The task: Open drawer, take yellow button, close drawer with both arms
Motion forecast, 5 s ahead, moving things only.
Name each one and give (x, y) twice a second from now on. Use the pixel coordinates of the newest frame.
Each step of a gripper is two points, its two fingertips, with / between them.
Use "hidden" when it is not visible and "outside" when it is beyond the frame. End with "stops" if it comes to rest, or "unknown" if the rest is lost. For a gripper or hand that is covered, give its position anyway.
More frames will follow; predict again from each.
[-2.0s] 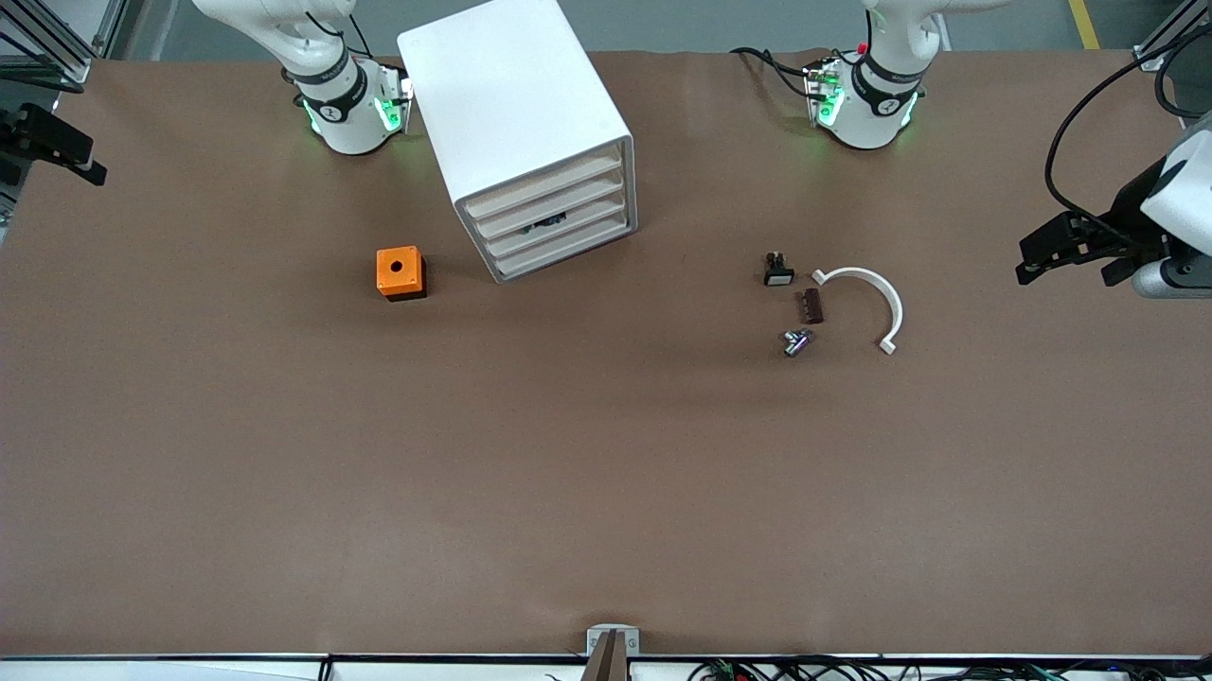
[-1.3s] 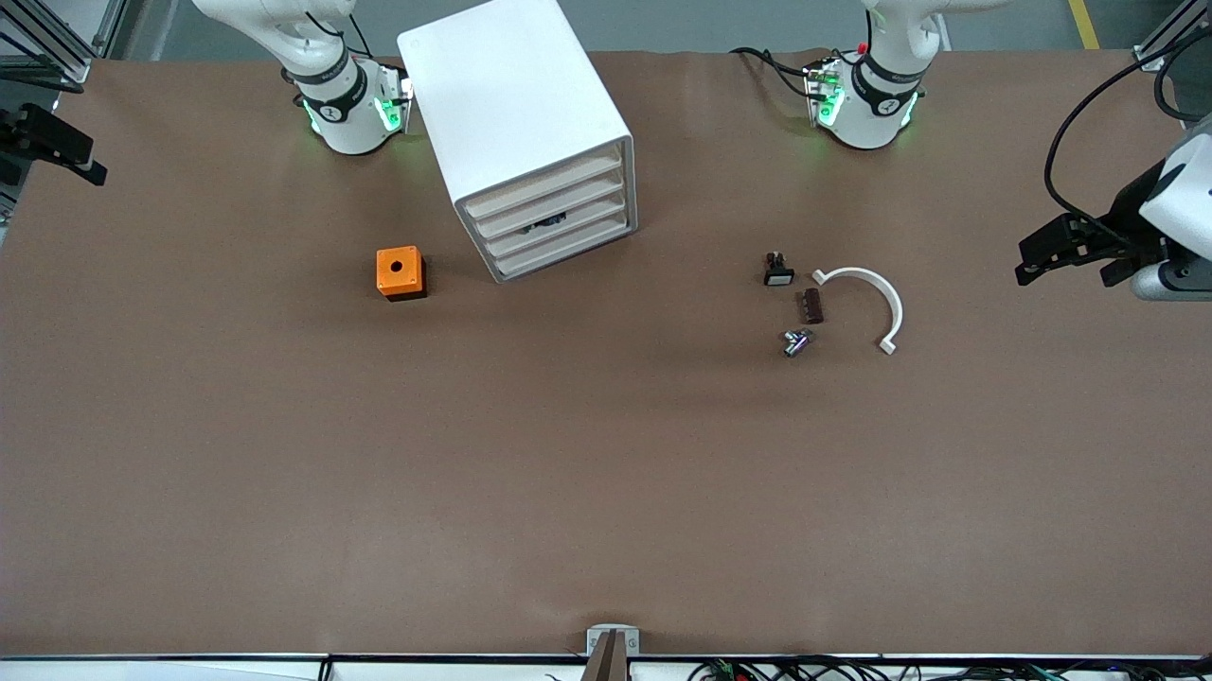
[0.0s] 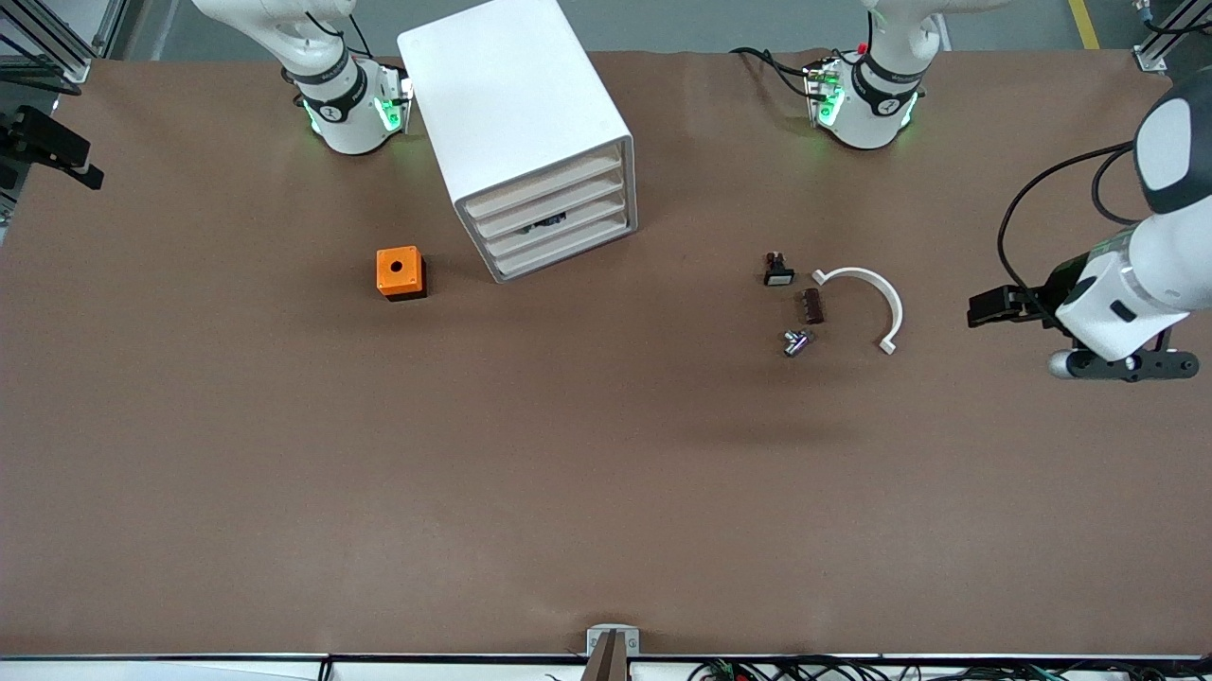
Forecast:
robot's left gripper: (971, 321)/(1040, 322) (911, 349)/(972, 340) (808, 359)/(862, 333) (724, 340)/(762, 297) (680, 324)/(696, 272) (658, 293)/(665, 243) (648, 271)/(651, 227) (628, 251)/(629, 212) (604, 206)/(605, 182) (597, 183)/(598, 159) (598, 158)/(598, 145)

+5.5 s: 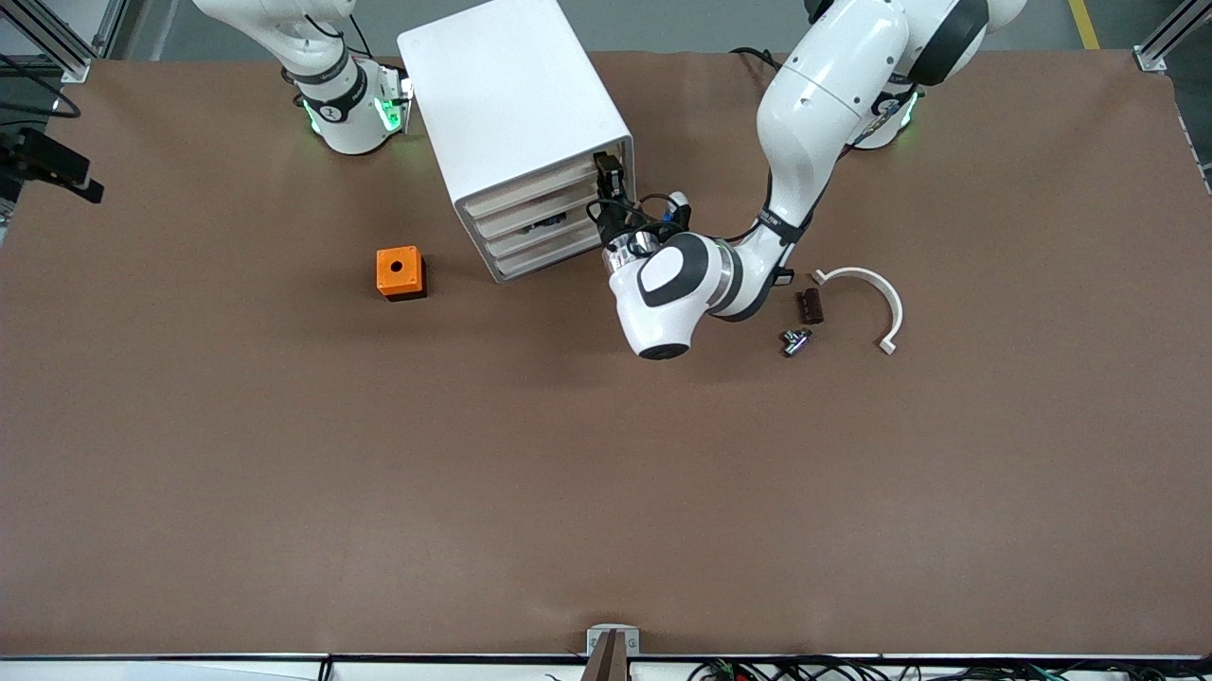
white drawer: (517, 112) (525, 140) (534, 168) (543, 189) (550, 203) (552, 205) (559, 208) stops
yellow button with black body: hidden hidden (561, 204) (571, 226) (578, 240) (580, 240) (587, 239) (593, 244) stops
robot's left gripper: (598, 156)/(598, 152) (601, 175)/(601, 170) (611, 215)/(611, 209) (622, 244)/(622, 238) (628, 260)/(628, 252) (629, 280)/(633, 245) (639, 289)/(660, 242) (638, 292)/(667, 245) (623, 290)/(650, 240) (636, 302)/(667, 252) (668, 326)/(704, 283)
robot's right gripper: (18, 192)/(96, 194) (72, 252)/(142, 255) (74, 266)/(143, 272) (160, 253)/(222, 279) (298, 222)/(346, 265) (474, 176)/(512, 224) (547, 205)/(578, 252) (559, 226)/(590, 271) (570, 222)/(601, 266) (577, 222)/(607, 266) (583, 225)/(609, 263)

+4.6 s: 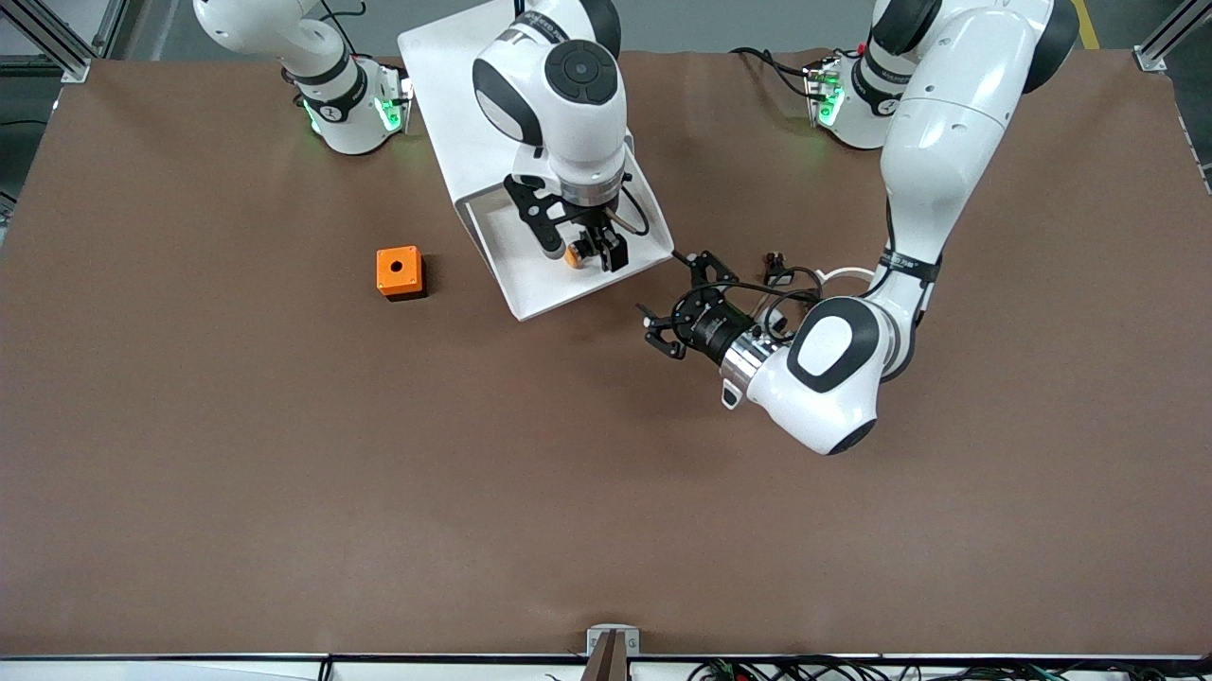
white drawer: (561, 212) (561, 212) (561, 212) (561, 212) (561, 212) (561, 212) (561, 212) (558, 208) (551, 198) (542, 181) (533, 161)
yellow button with black body: (591, 248) (594, 248) (596, 248) (482, 300) (244, 385) (157, 410) (185, 402) (206, 403) stops
robot's left gripper: (639, 303)/(672, 254) (669, 333)/(706, 290) (699, 376)/(738, 336) (692, 386)/(734, 348) (677, 384)/(725, 352) (629, 350)/(682, 325) (596, 324)/(651, 305) (574, 308)/(629, 293) (563, 297)/(618, 283) (544, 271)/(598, 259) (534, 251)/(587, 241)
robot's right gripper: (578, 222)/(607, 266) (587, 227)/(609, 261) (601, 233)/(615, 252) (498, 272)/(520, 289) (240, 359)/(266, 368) (159, 387)/(182, 392) (181, 381)/(202, 385) (190, 386)/(224, 390) (163, 387)/(214, 390) (138, 354)/(193, 360) (64, 281)/(132, 290)

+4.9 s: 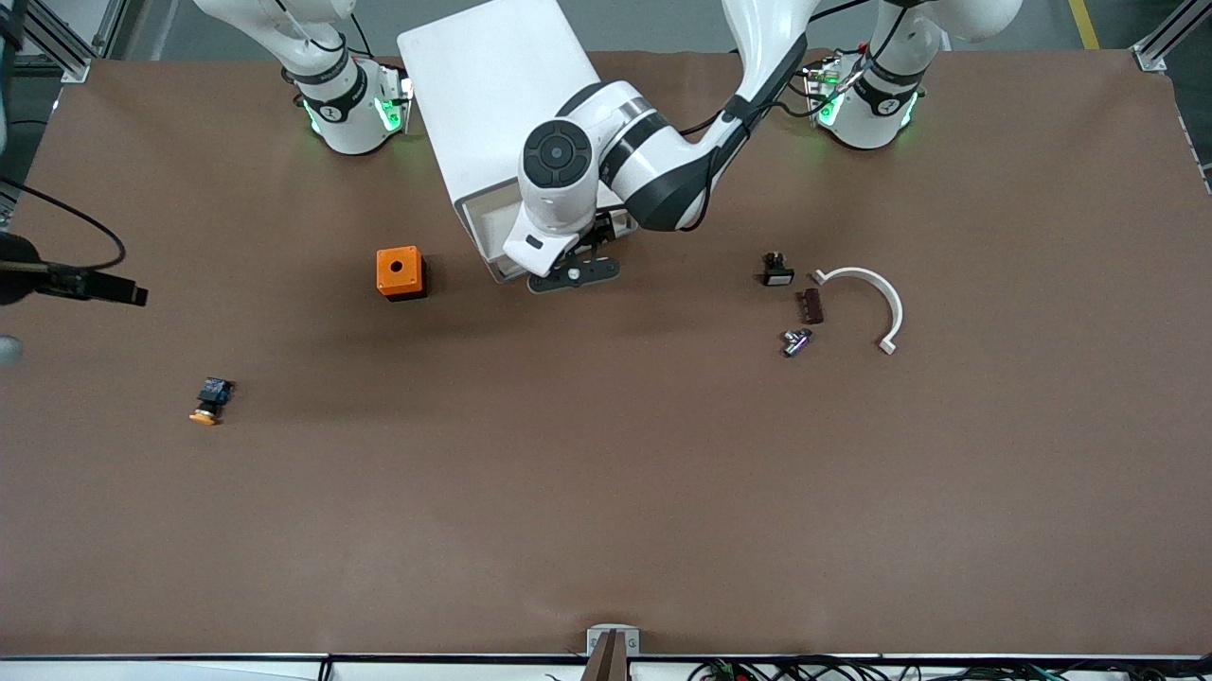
white drawer: (534, 165) (527, 143) (520, 122) (517, 112) stops
robot's left gripper: (537, 256)/(590, 245) (526, 233)/(579, 224) (517, 218)/(569, 209) (516, 217)/(568, 208) (513, 213)/(564, 203) (514, 218)/(566, 207) (541, 255)/(595, 239) (609, 273)/(663, 249) (671, 302)/(724, 273) (725, 327)/(778, 294) (828, 307)/(891, 296)
robot's right gripper: (76, 289)/(143, 298) (39, 266)/(113, 274) (5, 241)/(83, 250) outside/(76, 217) (20, 193)/(94, 201) (20, 193)/(97, 201) outside/(71, 196) outside/(69, 194) outside/(69, 194) outside/(77, 194) outside/(80, 194)

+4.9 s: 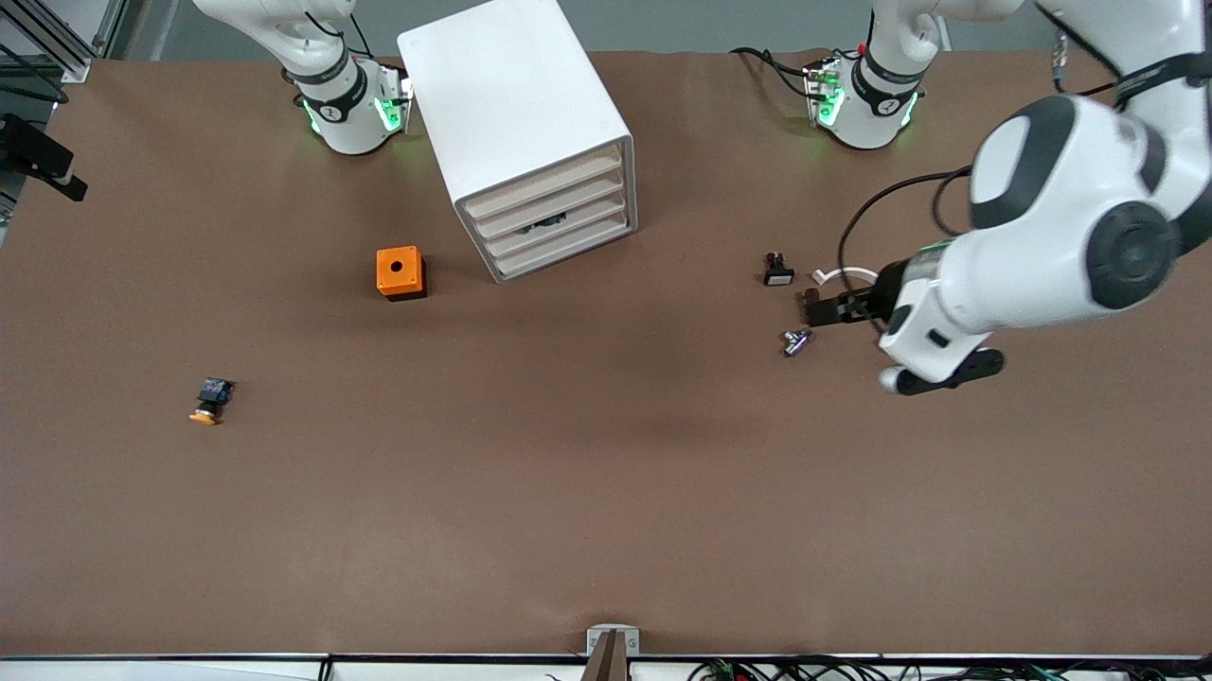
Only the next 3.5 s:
robot's left gripper: (810, 315)/(871, 302) (924, 252)/(991, 251) (963, 235)/(1027, 236) (978, 279)/(1046, 280) (987, 305)/(1061, 307) (1014, 288)/(1093, 289) (1043, 267)/(1123, 265) (1038, 270)/(1117, 269)

